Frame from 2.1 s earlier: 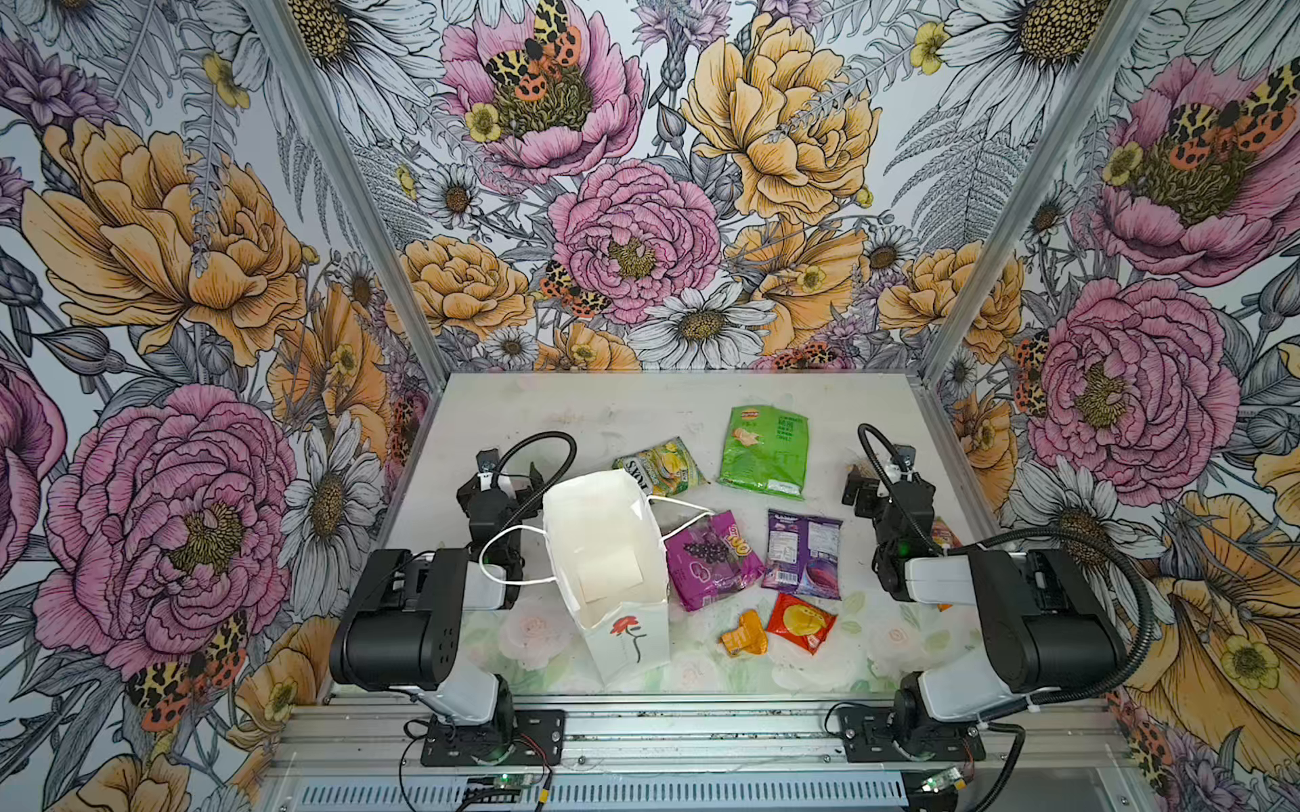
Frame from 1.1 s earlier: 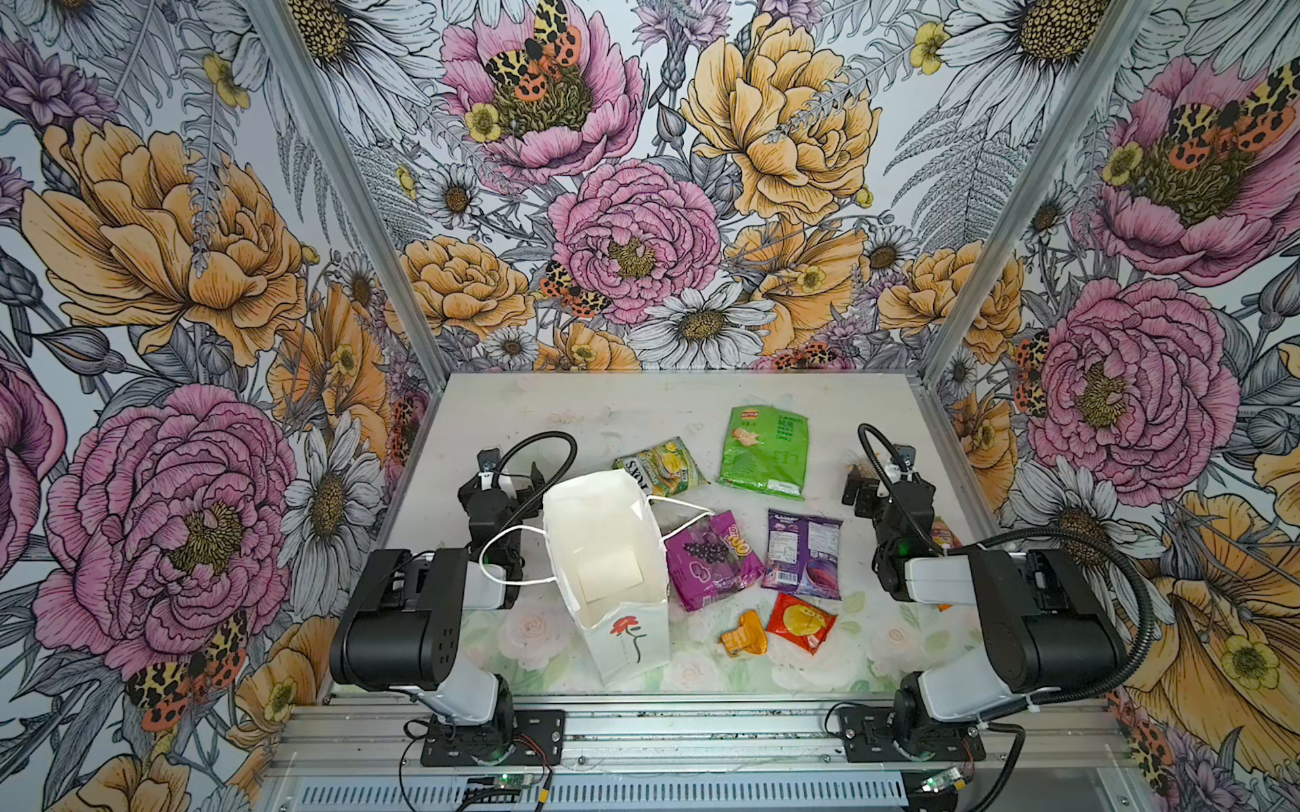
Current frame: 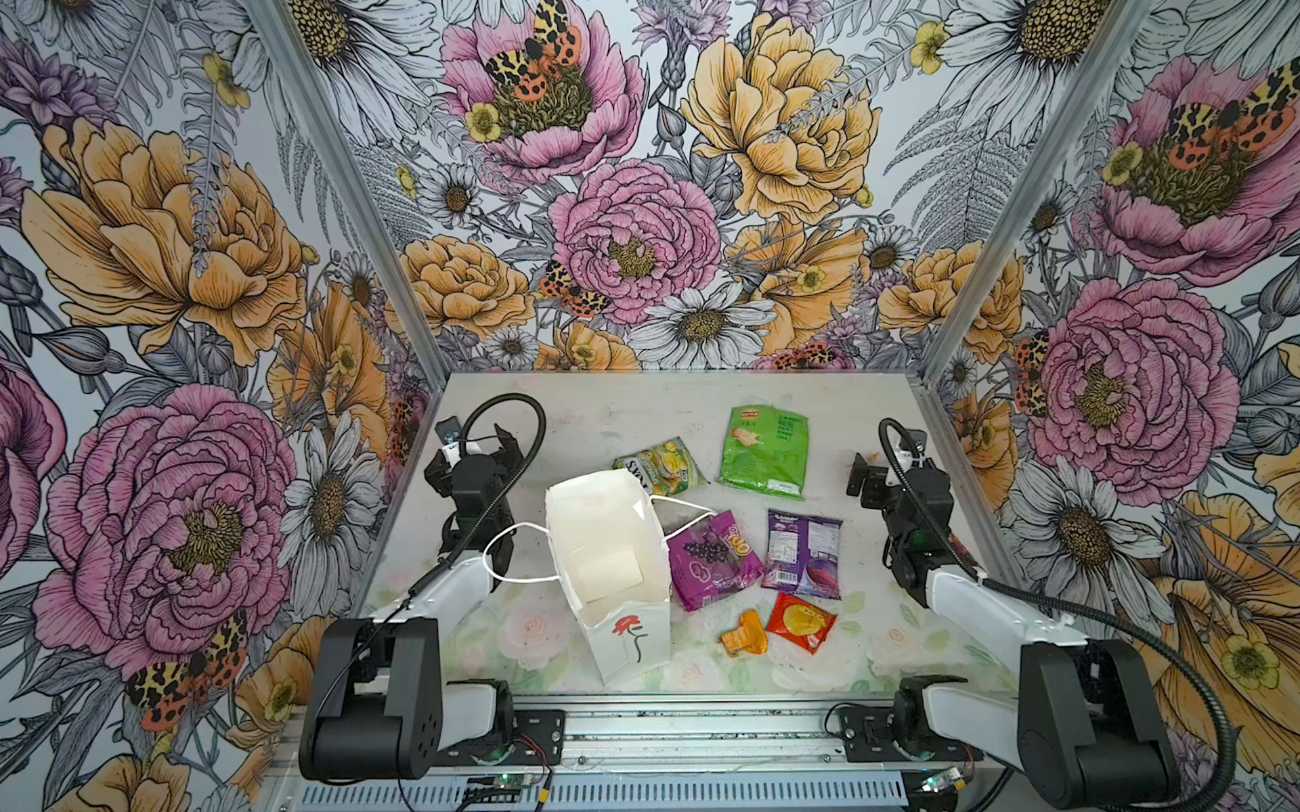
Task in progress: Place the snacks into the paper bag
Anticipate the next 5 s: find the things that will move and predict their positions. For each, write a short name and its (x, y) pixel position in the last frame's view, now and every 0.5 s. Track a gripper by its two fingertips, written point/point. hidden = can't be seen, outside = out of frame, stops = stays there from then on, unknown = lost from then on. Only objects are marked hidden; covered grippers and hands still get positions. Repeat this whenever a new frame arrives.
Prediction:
white paper bag: (609, 570) (605, 570) (605, 570) (605, 570) (605, 570) (605, 570) (591, 559) (555, 532) (556, 501) (554, 491) (552, 489)
robot's left gripper: (445, 451)/(497, 429) (402, 443)/(436, 399) (485, 417)/(541, 392) (535, 487)/(596, 480) (519, 540)/(575, 526) (516, 558)/(554, 549) (544, 546)/(544, 546) (507, 507)/(507, 507) (515, 479)/(515, 479) stops
robot's right gripper: (858, 456)/(914, 462) (933, 428)/(987, 460) (895, 439)/(945, 464) (847, 466)/(896, 484) (848, 463)/(901, 482) (850, 468)/(903, 487) (851, 475)/(905, 493) (837, 485)/(890, 504) (811, 466)/(860, 479) (761, 472)/(804, 481) (714, 498)/(749, 502)

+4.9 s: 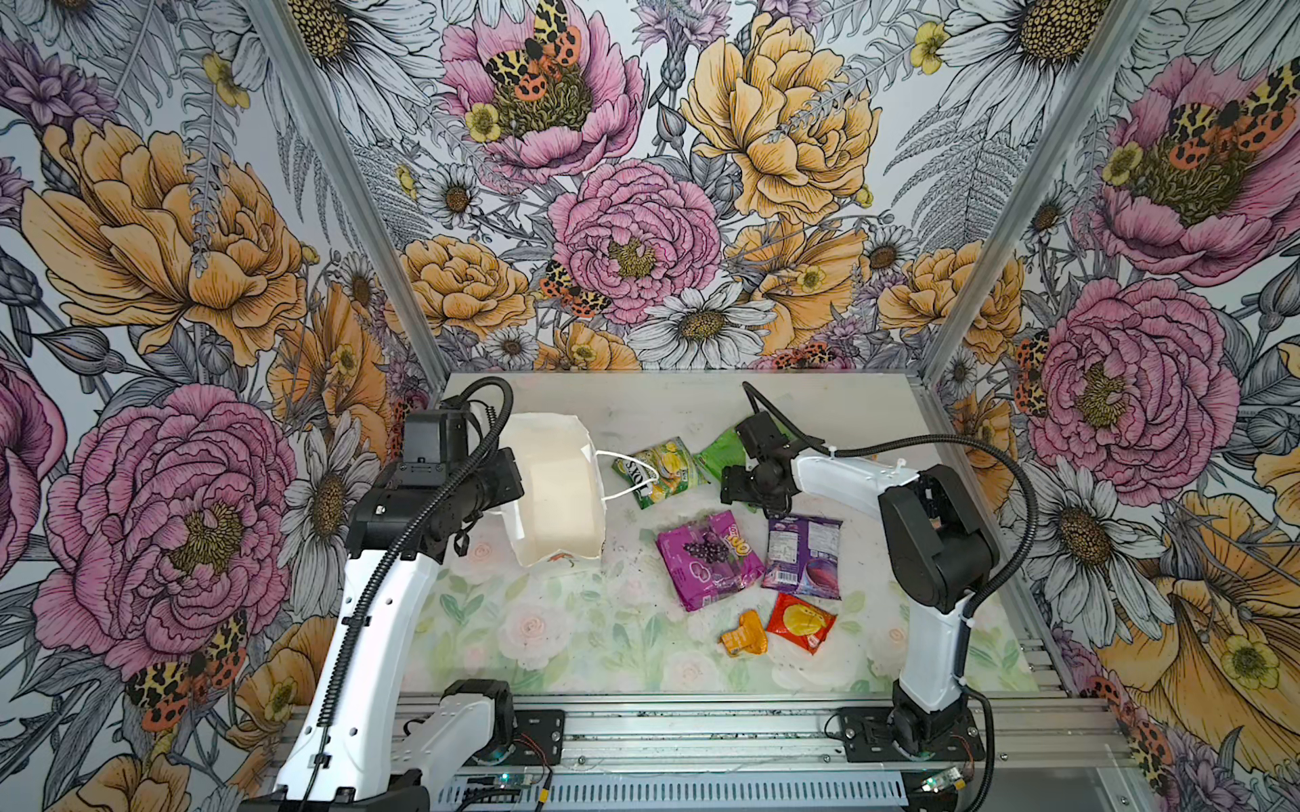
white paper bag: (552, 489) (552, 488) (552, 487) (552, 489) (554, 489) (558, 491) (565, 493) (568, 495) (576, 496) (583, 498) (592, 499)
green chip bag: (758, 457) (758, 460) (758, 461) (758, 461) (751, 467) (754, 475) (762, 472) (780, 469) (811, 454) (816, 421) (762, 393)
robot's left gripper: (510, 472)/(510, 472) (506, 471)/(506, 471) (510, 464)/(510, 464) (510, 468)/(510, 468) (510, 468)/(510, 468) (513, 468)/(513, 468) (527, 469)/(527, 469) (533, 469)/(533, 469) (537, 466)/(537, 466) (546, 461)/(546, 461) (558, 462)/(558, 462)
robot's right gripper: (722, 496)/(758, 501) (773, 438)/(813, 441) (778, 422)/(814, 426) (774, 437)/(806, 437) (780, 453)/(795, 455) (792, 477)/(793, 478) (805, 472)/(805, 473) (814, 465)/(815, 466) (827, 443)/(828, 443) (828, 377)/(828, 377) (767, 330)/(768, 330)

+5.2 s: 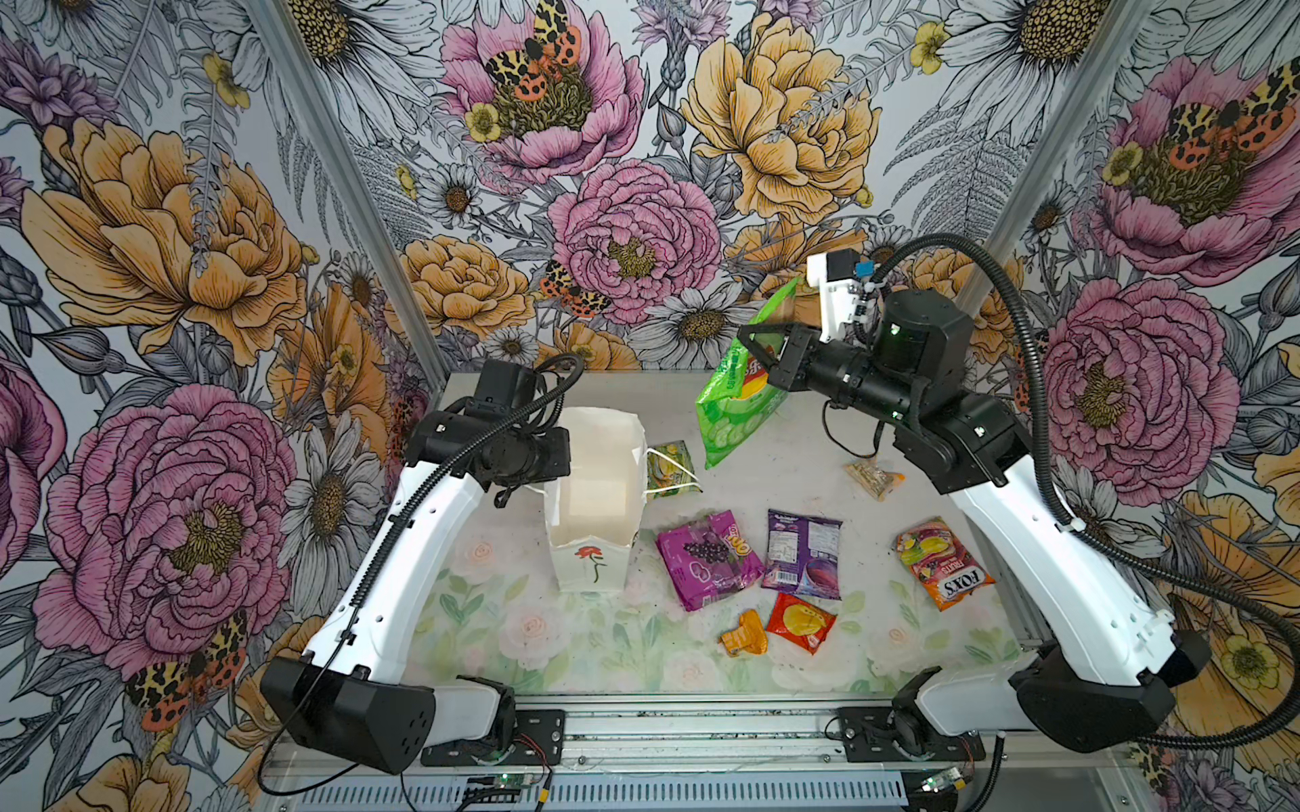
green chip bag: (743, 384) (648, 390) (613, 414) (607, 441) (621, 459) (628, 474) (628, 493) (632, 500) (630, 494) (617, 481) (611, 477)
robot's right gripper: (739, 332)/(740, 332) (650, 348)/(651, 347) (606, 381)/(607, 380) (597, 414)/(598, 413) (616, 432)/(617, 431) (613, 459)/(614, 459) (617, 468)/(618, 468) (627, 476)/(628, 475) (628, 477)/(632, 476) (618, 467)/(641, 459) (718, 455)/(759, 444)

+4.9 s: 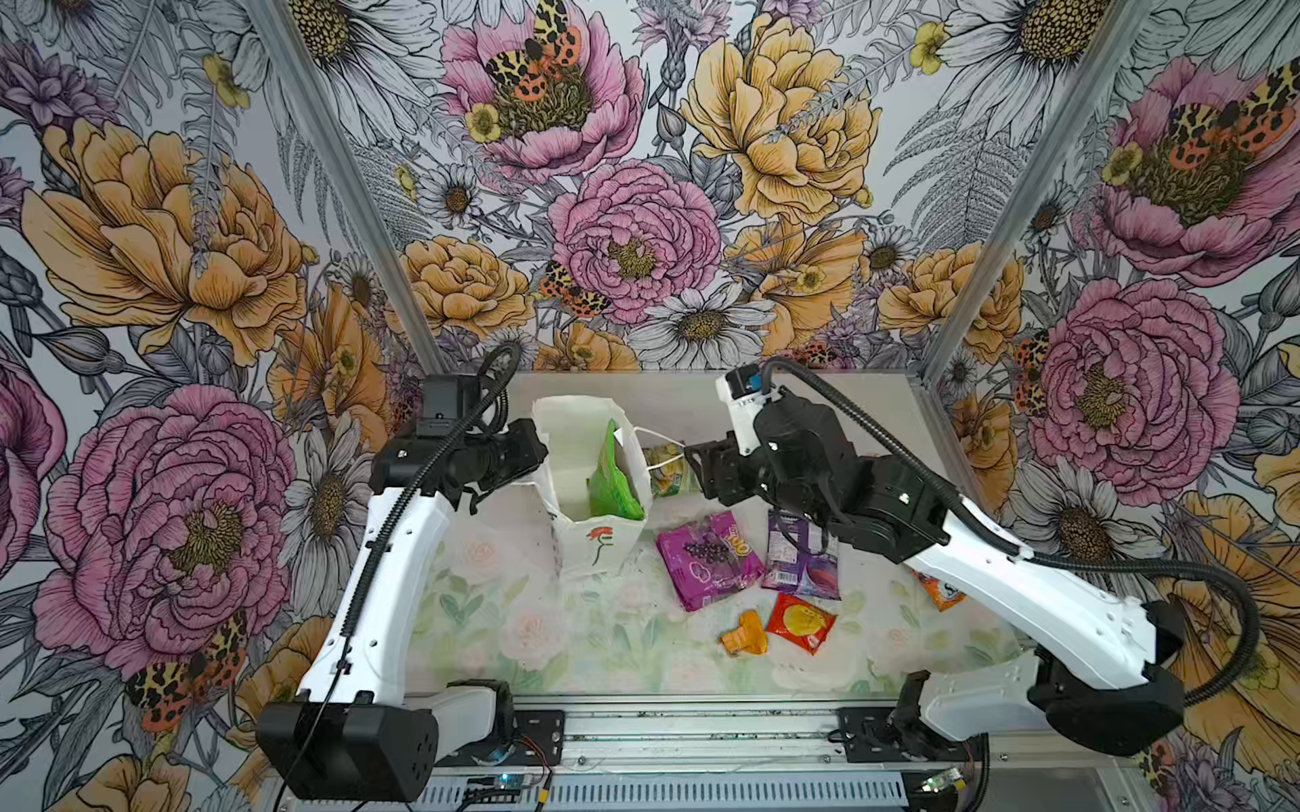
white paper bag: (591, 487) (583, 483) (574, 483) (568, 483) (565, 481) (565, 481) (567, 481) (584, 478) (605, 475) stops
green chip bag: (613, 479) (600, 470) (589, 467) (587, 469) (584, 467) (583, 467) (584, 467) (599, 469) (623, 479) stops
magenta grape candy bag: (711, 558) (709, 559) (696, 563) (666, 565) (668, 568) (670, 568) (699, 540) (723, 451) (731, 394) (703, 383) (650, 412)
robot's left gripper: (545, 451)/(545, 451) (544, 451)/(545, 451) (539, 455)/(539, 455) (533, 455)/(533, 455) (532, 457)/(532, 457) (531, 457)/(531, 457) (531, 456)/(531, 456) (557, 450)/(557, 450) (577, 444)/(577, 444) stops
robot's right gripper: (687, 450)/(726, 436) (758, 529)/(797, 537) (686, 562)/(723, 567) (703, 537)/(737, 547) (692, 563)/(716, 572) (690, 567)/(691, 567) (721, 536)/(722, 536) (737, 439)/(738, 440) (751, 390)/(751, 390) (736, 365)/(737, 365) (661, 410)/(662, 411)

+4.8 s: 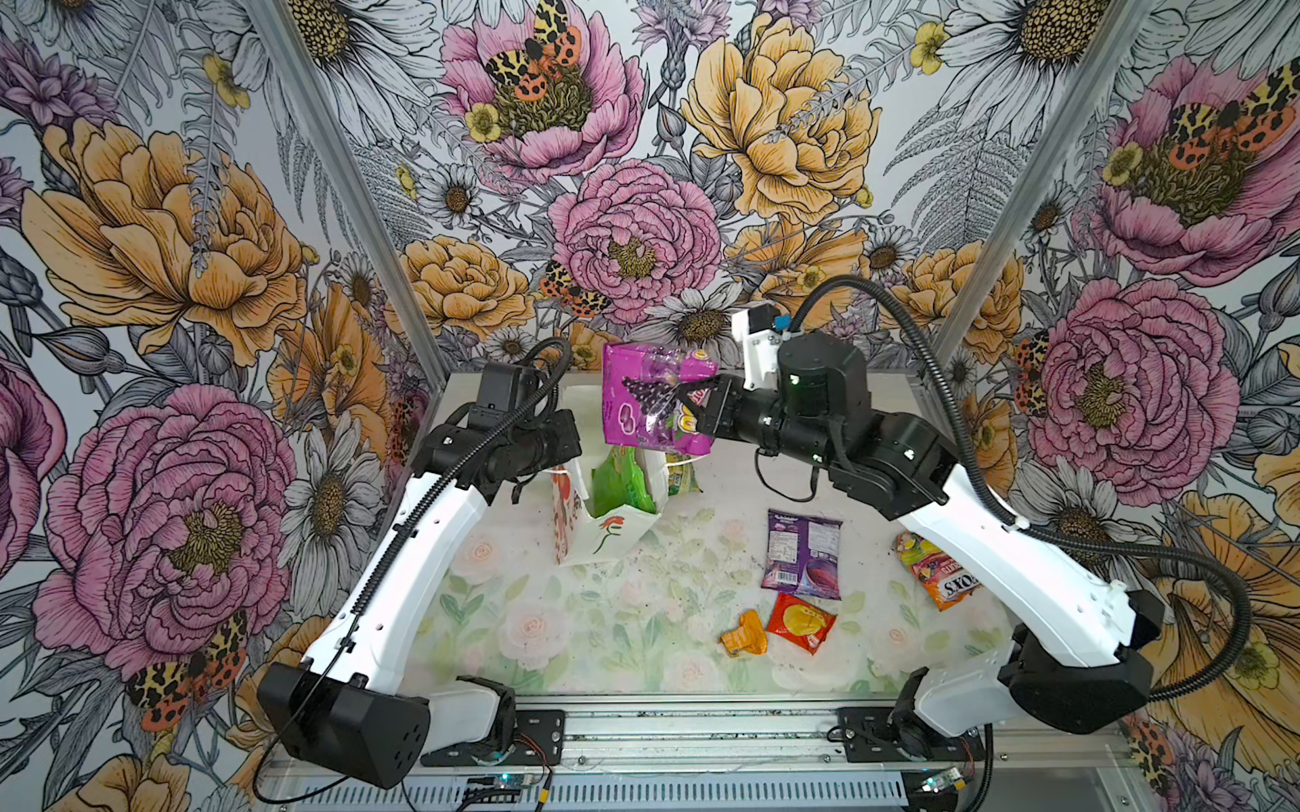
white paper bag: (609, 475) (609, 475) (620, 479) (620, 479) (617, 485) (586, 483) (563, 481) stops
green chip bag: (622, 477) (622, 482) (644, 489) (652, 487) (642, 479) (606, 469) (581, 463) stops
magenta grape candy bag: (658, 398) (633, 440) (630, 465) (628, 481) (611, 487) (582, 490) (563, 493) stops
purple snack packet: (802, 552) (802, 552) (802, 552) (802, 552) (802, 552) (802, 552) (802, 552) (802, 552) (802, 552) (780, 545) (773, 541)
robot's left gripper: (573, 440)/(573, 440) (575, 439)/(575, 439) (596, 439)/(596, 439) (595, 439)/(595, 439) (575, 449)/(575, 449) (541, 455)/(541, 455) (525, 464)/(525, 464) stops
robot's right gripper: (680, 390)/(681, 390) (644, 431)/(645, 431) (628, 450)/(629, 450) (610, 465)/(617, 465) (590, 449)/(613, 452) (644, 379)/(680, 380) (756, 445)/(801, 457) (796, 535)/(847, 556) (781, 556)/(830, 577) (733, 555)/(779, 571) (802, 495)/(848, 514)

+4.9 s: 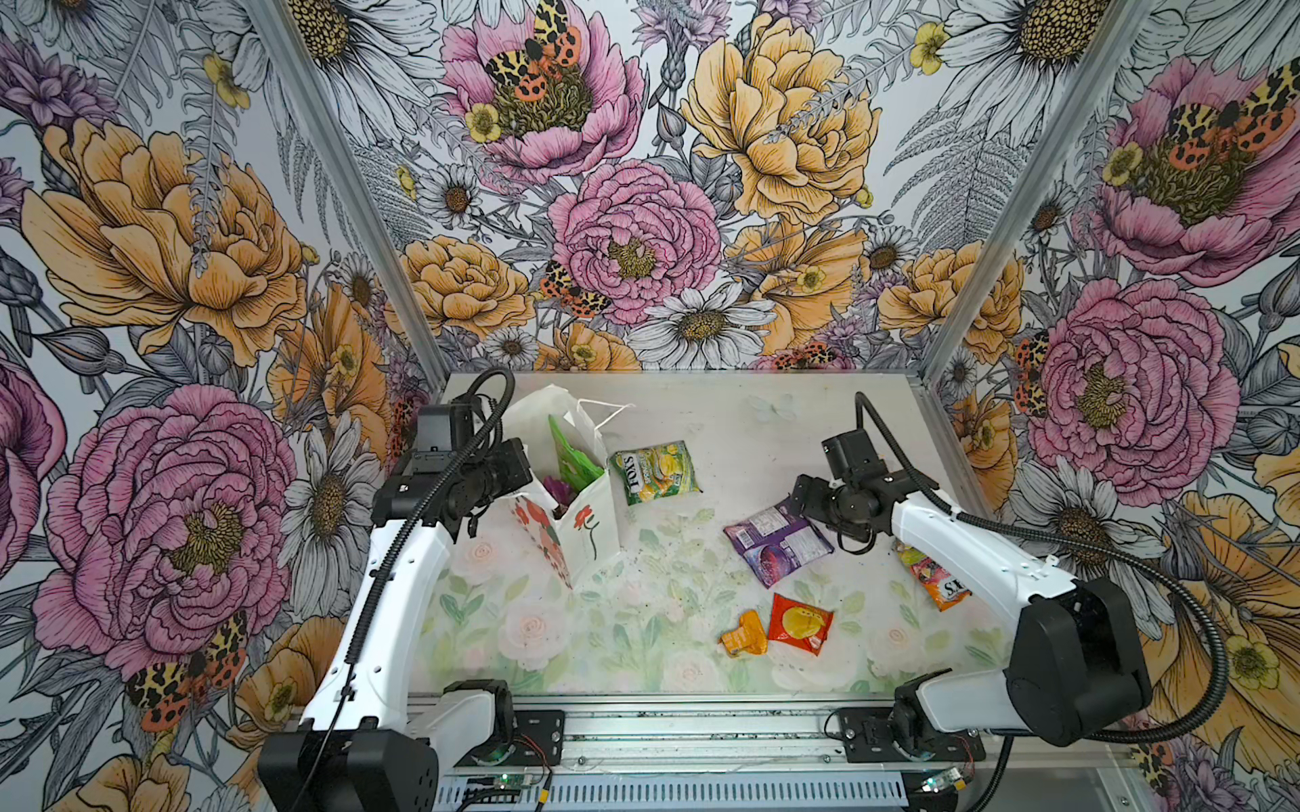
white paper bag: (563, 483) (562, 483) (561, 483) (561, 483) (562, 483) (563, 483) (577, 480) (598, 485) (608, 490) stops
green chip bag: (577, 463) (577, 463) (577, 463) (577, 463) (577, 463) (577, 463) (592, 466) (618, 476) (631, 483) stops
magenta grape candy bag: (559, 493) (559, 493) (559, 493) (559, 493) (559, 493) (559, 493) (575, 497) (595, 504) stops
purple snack packet: (776, 542) (760, 539) (743, 536) (744, 536) (742, 533) (739, 530) (744, 434) (690, 375) (655, 392) (643, 432) (632, 473)
robot's left gripper: (526, 463)/(526, 463) (526, 463)/(526, 463) (526, 463)/(526, 463) (526, 463)/(526, 463) (526, 463)/(526, 463) (531, 462)/(531, 462) (555, 464)/(556, 464) (574, 464)/(574, 464) stops
robot's right gripper: (789, 504)/(835, 522) (787, 515)/(832, 532) (746, 545)/(785, 556) (771, 527)/(804, 541) (765, 537)/(771, 540) (769, 523)/(771, 525) (757, 412)/(759, 414) (709, 344)/(711, 345) (640, 401)/(643, 401) (630, 438)/(633, 438) (636, 443)/(639, 443)

